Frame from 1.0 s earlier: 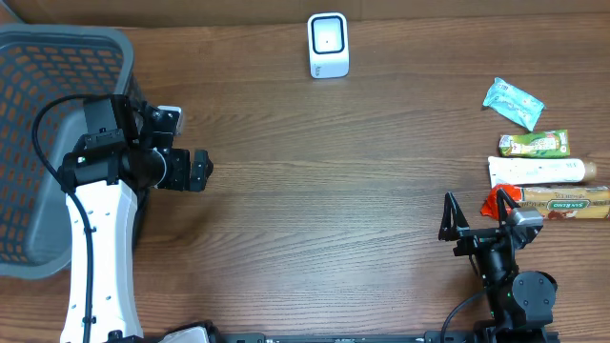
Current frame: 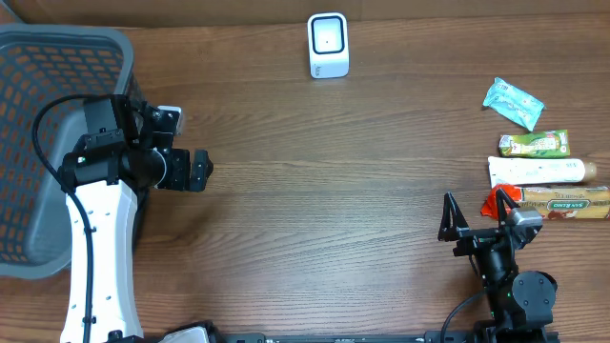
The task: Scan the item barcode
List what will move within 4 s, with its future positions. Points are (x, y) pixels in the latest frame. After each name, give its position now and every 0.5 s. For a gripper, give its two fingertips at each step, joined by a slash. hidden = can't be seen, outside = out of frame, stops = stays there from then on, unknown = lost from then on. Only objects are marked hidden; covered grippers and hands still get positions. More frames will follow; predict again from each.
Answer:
robot's left gripper: (157, 166)/(206, 169) (156, 194)/(209, 200) (173, 184)/(225, 194) (187, 197)/(238, 207) (182, 199)/(234, 208) stops

